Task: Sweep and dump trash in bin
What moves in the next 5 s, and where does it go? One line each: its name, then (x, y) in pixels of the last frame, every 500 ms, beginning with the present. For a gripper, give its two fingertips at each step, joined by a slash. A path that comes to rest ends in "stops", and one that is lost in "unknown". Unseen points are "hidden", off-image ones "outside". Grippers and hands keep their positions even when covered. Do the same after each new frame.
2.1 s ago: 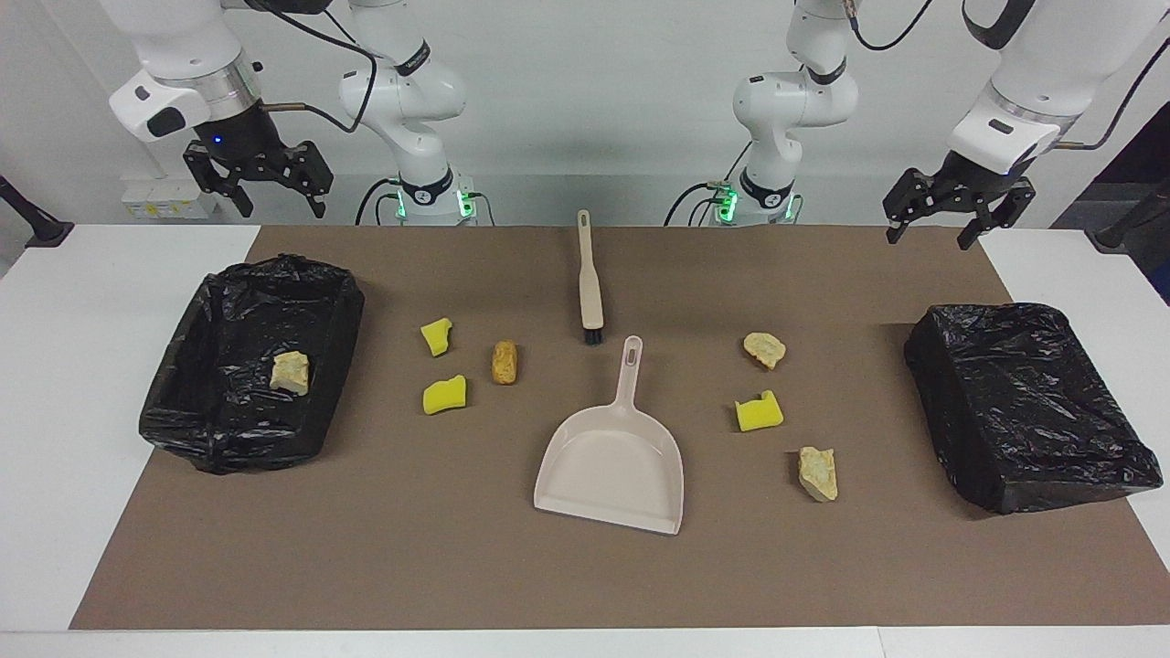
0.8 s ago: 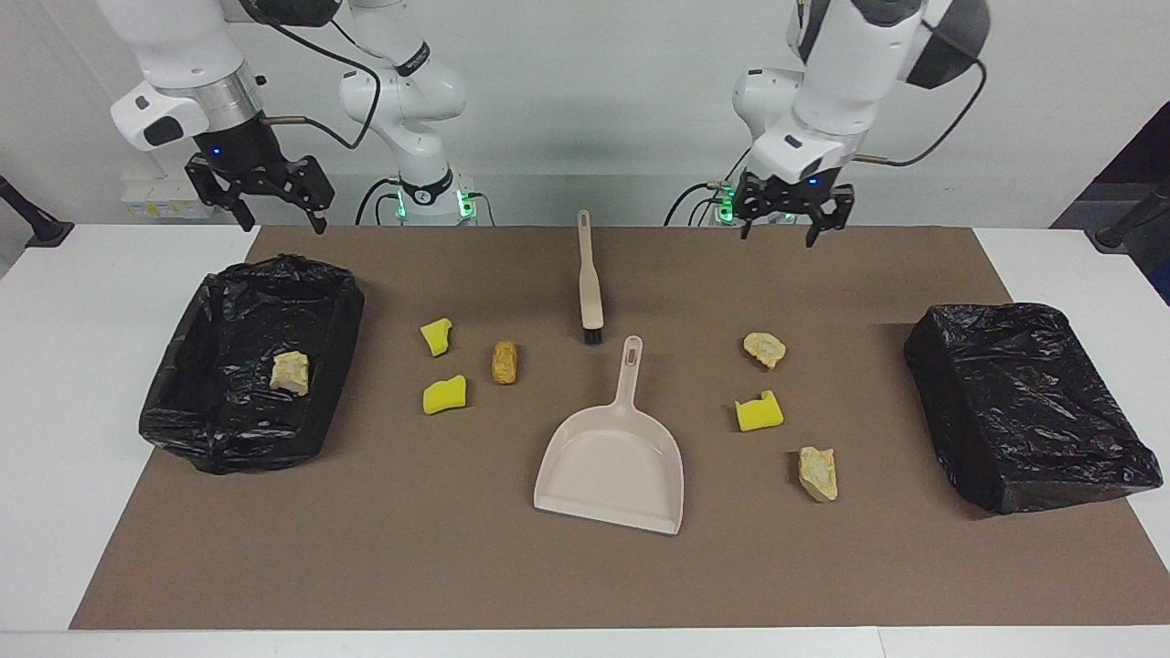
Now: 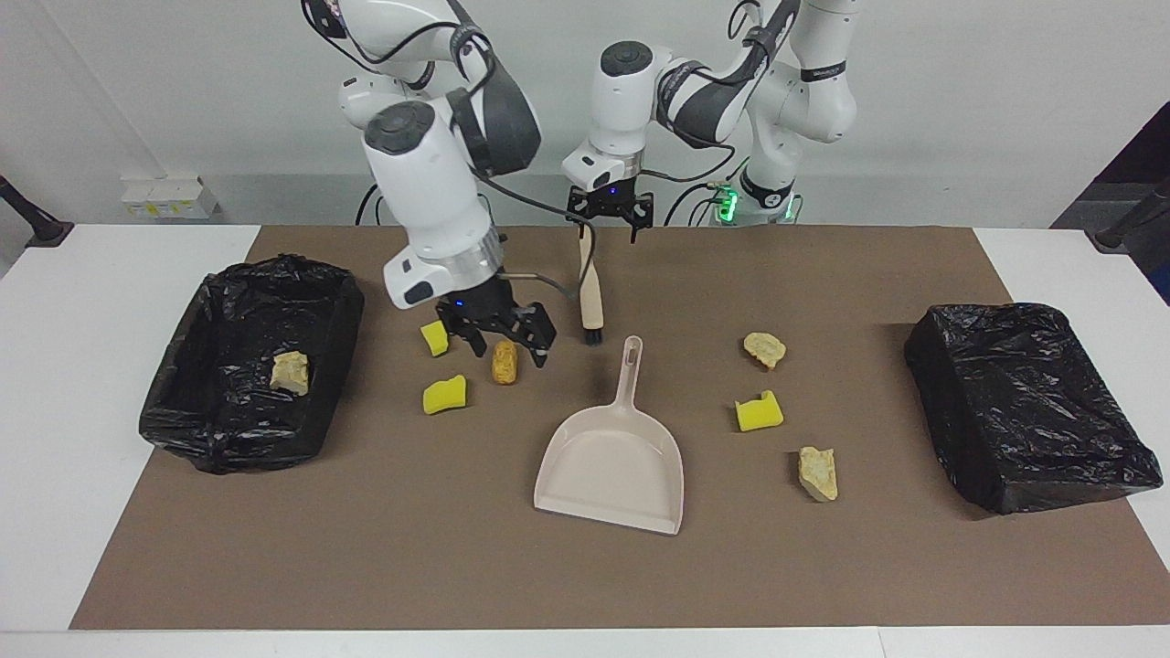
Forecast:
beige dustpan: (611, 457) (611, 457) (611, 457) (606, 457) (596, 457) (587, 452) (576, 434) (603, 408) (617, 397) (629, 387) (630, 382)
beige hand brush: (589, 285) hidden hidden hidden (671, 292) (780, 359) (892, 427) (877, 446) (844, 421) (808, 395) (759, 376)
yellow sponge piece: (759, 411) (759, 411) (759, 411) (759, 411) (759, 411) (759, 411) (759, 411) (759, 411) (759, 411) (759, 411) (733, 408)
large pale bread piece: (817, 473) (817, 473) (817, 473) (817, 473) (817, 473) (817, 473) (817, 473) (817, 473) (807, 466) (795, 458) (786, 456)
robot's left gripper: (585, 236)/(632, 240) (569, 250)/(612, 254) (575, 258)/(605, 260) (588, 259)/(600, 260) (663, 263)/(676, 263) (778, 319)/(792, 322) (898, 383)/(914, 387) (891, 405)/(905, 412) (859, 376)/(872, 383) (805, 350)/(818, 353) (739, 344)/(752, 343)
robot's right gripper: (479, 351)/(534, 360) (601, 366)/(651, 378) (613, 378)/(661, 389) (620, 381)/(649, 388) (608, 379)/(625, 383) (561, 368)/(579, 364) (487, 387)/(499, 372) (526, 382)/(533, 367) (539, 379)/(544, 364) (559, 372)/(563, 357) (557, 369)/(561, 354)

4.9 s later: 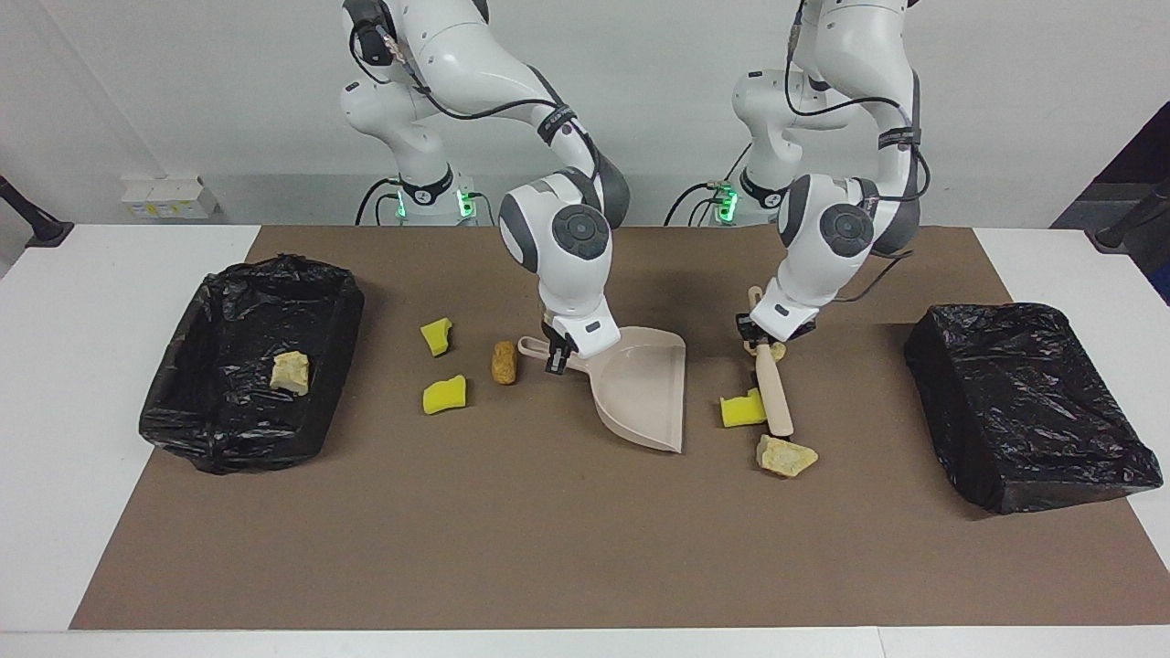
beige hand brush: (771, 378) (684, 362) (680, 334) (720, 349) (704, 346) (641, 316) (640, 281) (658, 258) (727, 269) (789, 313) (773, 353)
yellow sponge piece: (742, 409) (678, 399) (671, 383) (708, 394) (693, 393) (639, 366) (642, 344) (644, 347) stops
small pale bread piece: (764, 349) (764, 349) (764, 349) (764, 349) (764, 349) (764, 349) (764, 349) (764, 349) (768, 348) (768, 346) (740, 348)
robot's left gripper: (751, 346)/(764, 345) (673, 324)/(686, 325) (671, 291)/(684, 292) (724, 310)/(737, 312) (695, 306)/(708, 309) (635, 281)/(647, 281) (628, 241)/(640, 241) (639, 209)/(650, 209) (710, 234)/(722, 231) (774, 277)/(785, 272) (747, 324)/(758, 320)

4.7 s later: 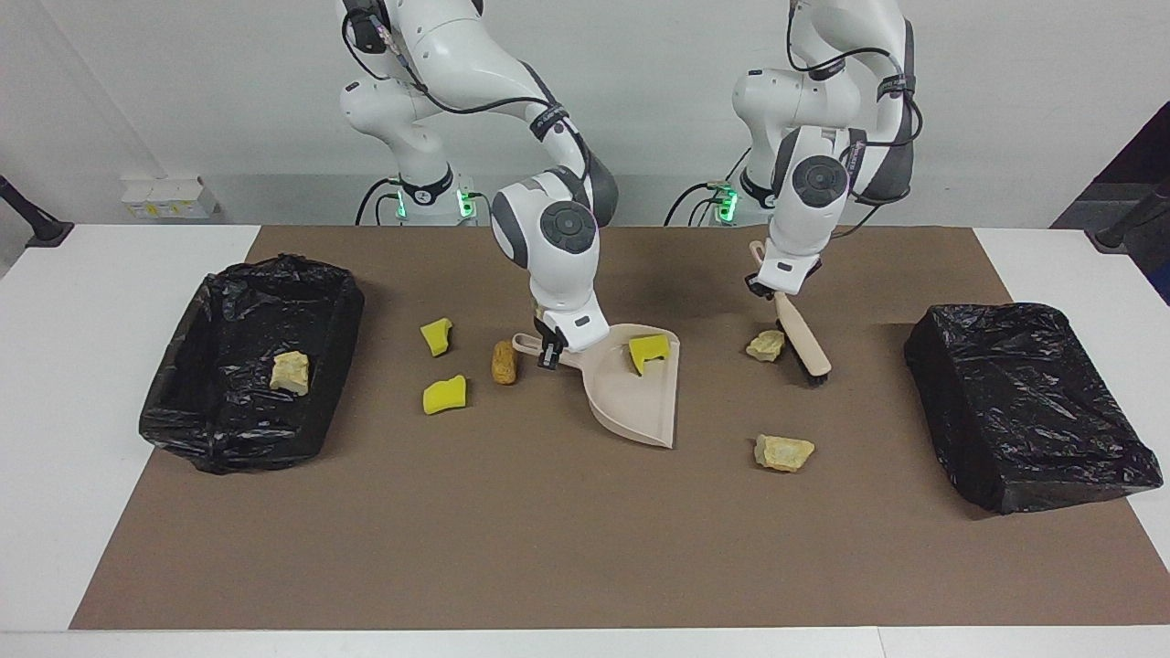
beige dustpan: (623, 378) (623, 378) (623, 378) (623, 378) (622, 369) (623, 353) stops
beige hand brush: (799, 331) (755, 368) (724, 368) (700, 371) (793, 433) (848, 475) (809, 429) (749, 386) (683, 344) (670, 330) (713, 314)
yellow sponge piece: (649, 351) (649, 351) (649, 351) (649, 350) (643, 340) (643, 324) (651, 325) (638, 327) (620, 329) stops
small pale bread piece: (766, 345) (722, 349) (714, 347) (707, 345) (706, 345) (706, 345) (706, 345) (682, 337) (652, 328) stops
large pale bread piece: (784, 453) (784, 453) (784, 453) (784, 453) (784, 453) (784, 453) (764, 435) (706, 407) (639, 376) (620, 369) (620, 369)
robot's left gripper: (768, 298)/(780, 294) (726, 336)/(738, 333) (675, 351)/(687, 349) (674, 328)/(687, 325) (776, 387)/(791, 388) (861, 434)/(876, 441) (833, 393)/(846, 400) (750, 339)/(762, 344) (682, 299)/(695, 302) (670, 289)/(683, 292) (698, 276)/(711, 276)
robot's right gripper: (551, 366)/(555, 351) (551, 366)/(555, 351) (551, 366)/(555, 351) (551, 366)/(555, 351) (549, 362)/(552, 347) (552, 348)/(555, 334) (556, 339)/(560, 325) stops

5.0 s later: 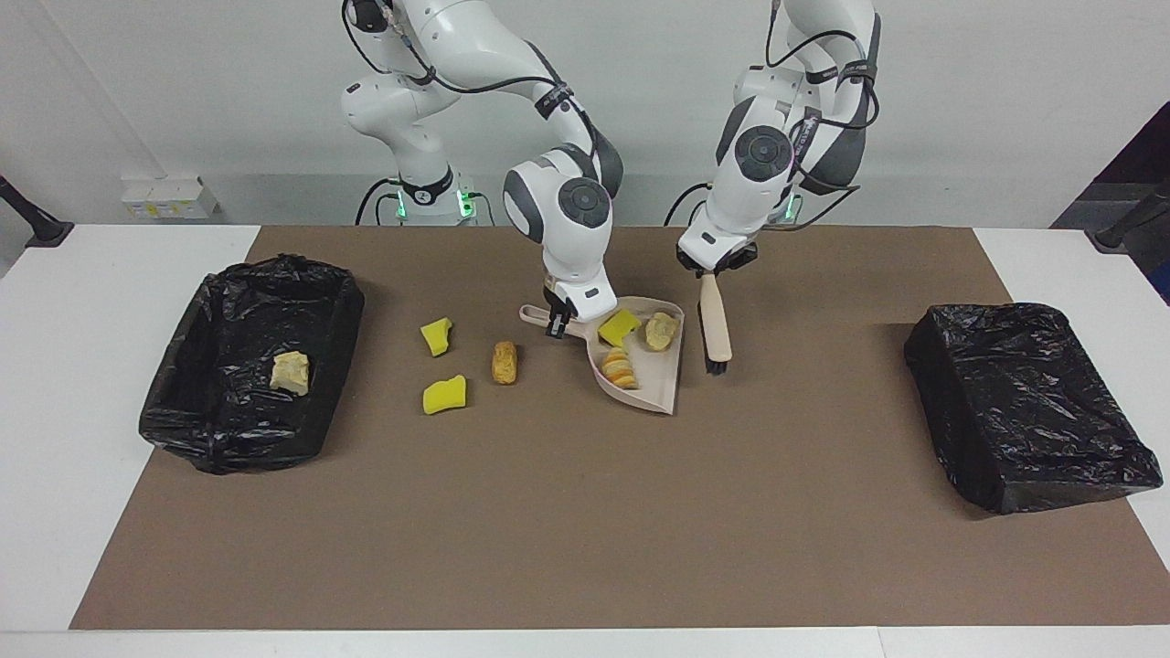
beige dustpan: (627, 351) (616, 354) (599, 358) (506, 362) (391, 360) (300, 343) (224, 324) (191, 324) (180, 325) (167, 312) (173, 288)
beige hand brush: (713, 314) (725, 284) (697, 270) stops
yellow sponge piece: (618, 327) (611, 331) (592, 333) (506, 331) (398, 329) (307, 313) (229, 295) (199, 295) (198, 300) (234, 308) (261, 313)
small pale bread piece: (660, 331) (653, 336) (635, 335) (549, 338) (440, 339) (352, 327) (277, 309) (247, 310) (245, 313) (277, 326) (300, 338)
large pale bread piece: (620, 369) (606, 375) (579, 378) (482, 382) (366, 378) (277, 361) (202, 342) (169, 342) (180, 349) (234, 364) (265, 373)
robot's left gripper: (698, 276)/(711, 276) (706, 250)/(718, 249) (679, 241)/(691, 240) (684, 248)/(697, 248) (682, 265)/(726, 263) (778, 262)/(834, 267) (832, 252)/(895, 257) (837, 248)/(901, 253) (868, 236)/(933, 239) stops
robot's right gripper: (556, 336)/(560, 322) (544, 340)/(549, 326) (518, 339)/(526, 324) (431, 332)/(442, 316) (312, 323)/(325, 307) (210, 304)/(223, 288) (123, 287)/(137, 271) (63, 281)/(79, 267) (77, 293)/(89, 276) (67, 306)/(73, 287) (22, 200)/(35, 183)

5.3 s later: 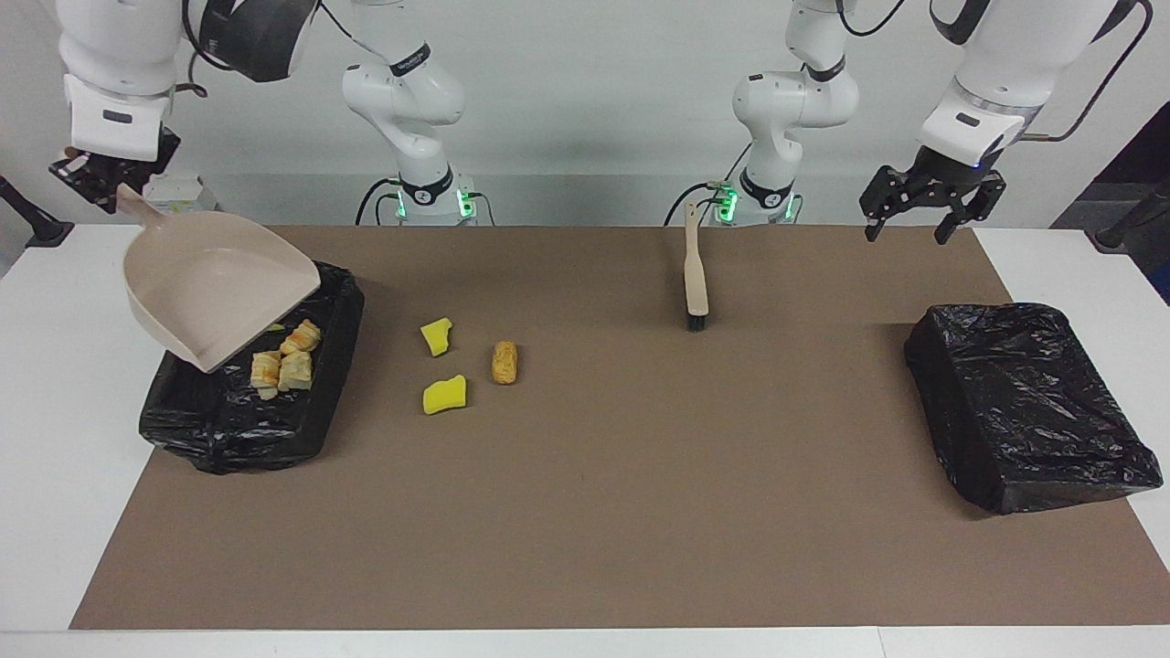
beige dustpan: (210, 280) (341, 353) (487, 370) (595, 381) (636, 394) (645, 404) stops
robot's left gripper: (875, 237)/(939, 238) (875, 237)/(939, 238) (875, 237)/(939, 238) (875, 237)/(939, 238) (875, 237)/(939, 238) (875, 237)/(939, 238) (875, 237)/(939, 238) (875, 237)/(939, 238) (863, 236)/(928, 239) (751, 286)/(810, 292) (643, 341)/(694, 346)
robot's right gripper: (108, 209)/(131, 199) (311, 270)/(334, 266) (477, 288)/(496, 287) (592, 306)/(609, 305) (627, 334)/(644, 332) (631, 336)/(648, 334) (630, 342)/(653, 340) (626, 328)/(675, 327) (627, 262)/(678, 261) (665, 239)/(710, 237) (669, 234)/(711, 231)

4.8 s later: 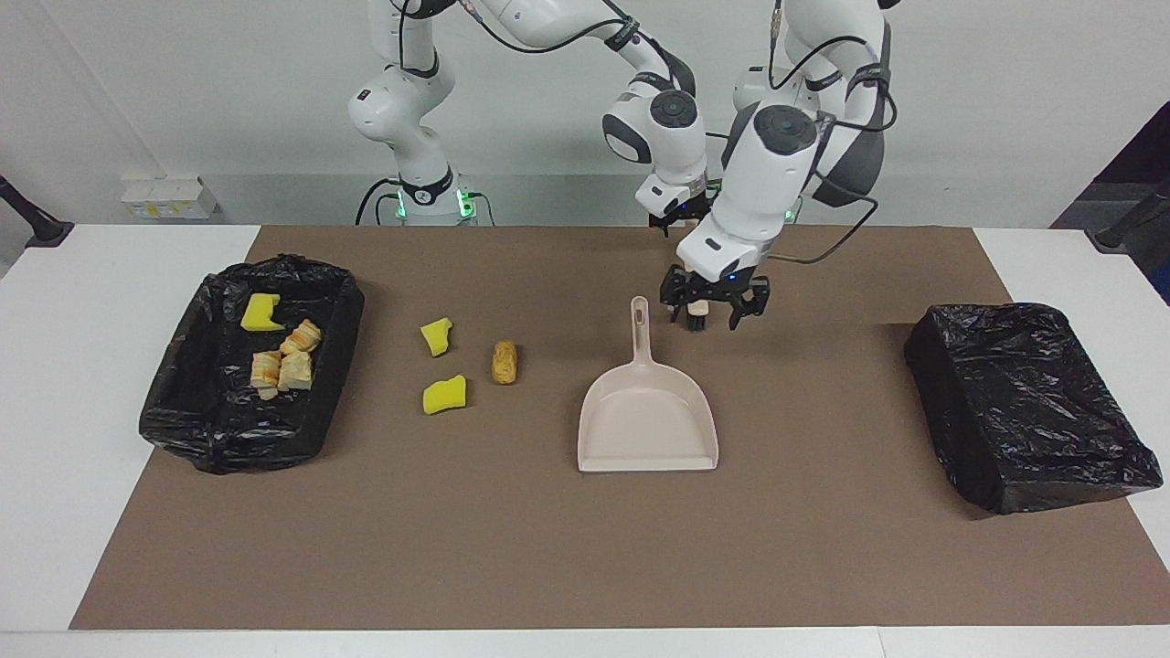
beige dustpan: (647, 409) (647, 409) (647, 409) (663, 419) (723, 433) (740, 419) (750, 411) (748, 405) (741, 387) (706, 368) (683, 354)
beige hand brush: (695, 276) (695, 276) (695, 276) hidden (623, 262) (525, 297) (440, 335) (422, 357) (490, 348) (532, 340) (499, 325)
small yellow sponge piece: (435, 334) (435, 334) (435, 334) (435, 334) (435, 334) (435, 334) (435, 334) (442, 332) (465, 329) stops
yellow sponge piece: (444, 393) (444, 393) (444, 393) (444, 393) (444, 393) (444, 393) (444, 393) (463, 387) (520, 369) (558, 359) (574, 355)
brown bread roll: (505, 362) (505, 362) (505, 362) (505, 362) (505, 362) (505, 362) (505, 362) (510, 359) (536, 344) (564, 328) (576, 322)
robot's left gripper: (677, 319)/(731, 326) (632, 353)/(681, 357) (628, 350)/(666, 354) (652, 359)/(668, 361) (753, 368)/(770, 376) (805, 367)/(818, 380) (802, 364)/(814, 377) (801, 362)/(814, 375) (803, 348)/(813, 362) (769, 340)/(776, 354) (730, 331)/(734, 346)
robot's right gripper: (668, 235)/(711, 232) (674, 234)/(704, 232) (681, 238)/(692, 237) (665, 221)/(677, 220) (616, 204)/(629, 203) (549, 228)/(562, 227) (402, 284)/(417, 284) (411, 305)/(425, 304) (485, 297)/(498, 296) (543, 290)/(555, 289) (508, 274)/(521, 275)

